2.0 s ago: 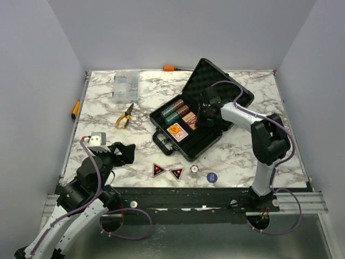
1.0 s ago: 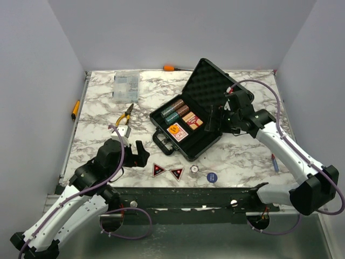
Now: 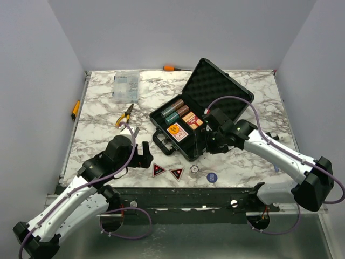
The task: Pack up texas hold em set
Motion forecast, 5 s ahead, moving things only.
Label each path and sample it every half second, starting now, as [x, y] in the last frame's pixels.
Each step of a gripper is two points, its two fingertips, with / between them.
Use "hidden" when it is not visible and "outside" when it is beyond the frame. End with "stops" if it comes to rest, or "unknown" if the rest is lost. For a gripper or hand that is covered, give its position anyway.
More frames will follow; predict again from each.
brown poker chip stack: [194, 171] [194, 171] [194, 171] [194, 171] [194, 171] [194, 171] [194, 171] [190, 167] [182, 157] [172, 151] [167, 155]
robot's left gripper: [134, 154]/[152, 157] [136, 155]/[154, 158] [135, 155]/[153, 158] [135, 155]/[153, 158] [135, 155]/[153, 158] [135, 155]/[153, 158] [135, 155]/[153, 158] [134, 155]/[152, 158] [137, 149]/[154, 155] [144, 142]/[157, 156] [154, 143]/[163, 159]
robot's right gripper: [195, 154]/[212, 152] [190, 162]/[207, 159] [188, 169]/[201, 165] [188, 172]/[199, 167] [189, 171]/[199, 167] [188, 171]/[198, 167] [190, 171]/[197, 168] [188, 165]/[195, 162] [179, 153]/[186, 150] [171, 149]/[178, 146] [167, 153]/[173, 149]

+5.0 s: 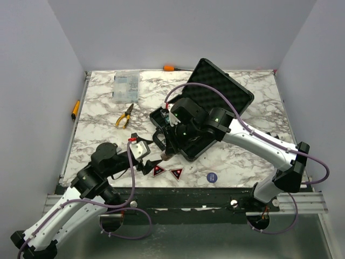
brown poker chip stack: [167, 155] [165, 155] [167, 157] [168, 158] [169, 158] [170, 157] [169, 156] [167, 153] [165, 153] [171, 147] hidden
robot's left gripper: [154, 143]/[163, 159] [160, 146]/[166, 160] [165, 150]/[169, 162] [167, 152]/[171, 163] [169, 154]/[172, 162] [171, 154]/[174, 162] [168, 154]/[172, 161] [164, 155]/[169, 161] [159, 159]/[165, 162] [172, 142]/[178, 145] [187, 134]/[193, 138]
robot's right gripper: [167, 153]/[173, 149] [166, 154]/[171, 149] [167, 157]/[172, 153] [168, 157]/[173, 152] [168, 157]/[174, 152] [169, 156]/[174, 152] [167, 153]/[180, 143] [179, 132]/[198, 126] [182, 128]/[202, 124] [206, 110]/[227, 113] [217, 104]/[237, 109]

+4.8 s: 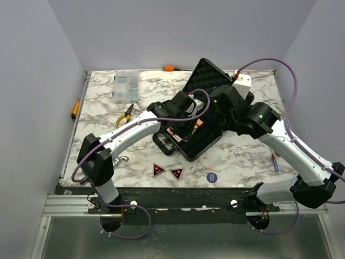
robot's left gripper: [184, 134]/[190, 138] [191, 130]/[196, 134] [197, 127]/[202, 131] [197, 127]/[201, 131] [197, 129]/[202, 133] [199, 128]/[204, 132] [199, 128]/[203, 132] [199, 129]/[204, 133] [198, 127]/[205, 133] [190, 111]/[205, 122] [157, 106]/[177, 113]
robot's right gripper: [213, 106]/[234, 110] [221, 98]/[242, 104] [244, 78]/[265, 86] [238, 82]/[258, 89] [233, 85]/[254, 92] [228, 88]/[249, 93] [226, 89]/[246, 94] [225, 90]/[244, 95] [225, 90]/[245, 97] [228, 90]/[248, 97] [230, 93]/[249, 100]

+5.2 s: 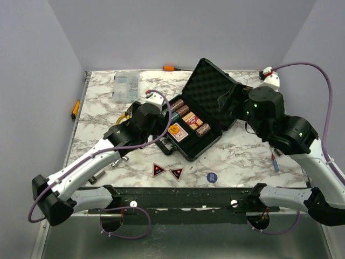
robot's left gripper: [144, 118]/[165, 124] [129, 145]/[149, 149] [126, 148]/[146, 151] stops
robot's right gripper: [220, 98]/[239, 103] [205, 130]/[223, 133] [208, 156]/[225, 157] [205, 168]/[219, 169] [207, 175]/[220, 177] [208, 177]/[219, 178] [206, 178]/[217, 179] stops

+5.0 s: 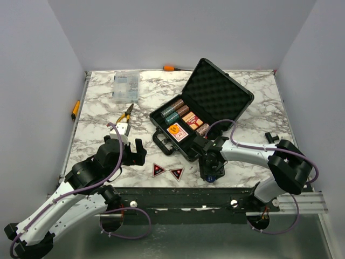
blue small blind button: [211, 178] [211, 178] [207, 169] hidden [193, 151] [187, 142] [184, 136] hidden hidden hidden hidden
robot's left gripper: [126, 148]/[146, 151] [126, 148]/[146, 151] [126, 148]/[146, 151] [126, 148]/[146, 151] [147, 149]/[164, 156] [166, 133]/[177, 134] [174, 132]/[182, 131] [183, 135]/[188, 135] [186, 137]/[188, 136] [188, 136]/[188, 136] [187, 124]/[187, 124]
robot's right gripper: [204, 178]/[216, 177] [205, 177]/[214, 177] [204, 170]/[212, 170] [201, 161]/[210, 160] [193, 150]/[201, 148] [186, 144]/[193, 140] [183, 140]/[190, 136] [185, 141]/[191, 136] [185, 142]/[191, 136] [183, 144]/[193, 135] [188, 135]/[205, 128]

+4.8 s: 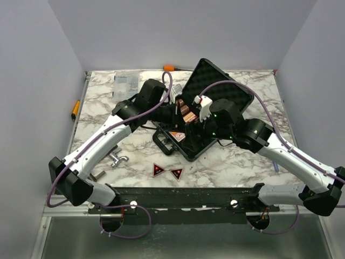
robot's left gripper: [189, 131]/[189, 131] [188, 118]/[188, 118] [193, 114]/[193, 114] [190, 113]/[190, 113] [190, 114]/[190, 114] [190, 116]/[191, 116] [190, 117]/[192, 115] [188, 120]/[190, 119] [186, 121]/[193, 116] stops
robot's right gripper: [183, 143]/[196, 133] [201, 117]/[221, 116] [206, 116]/[226, 117] [202, 118]/[223, 118] [199, 119]/[220, 118] [199, 119]/[220, 118] [199, 119]/[220, 118] [199, 119]/[220, 118] [199, 120]/[220, 118] [198, 121]/[218, 119] [196, 122]/[216, 121]

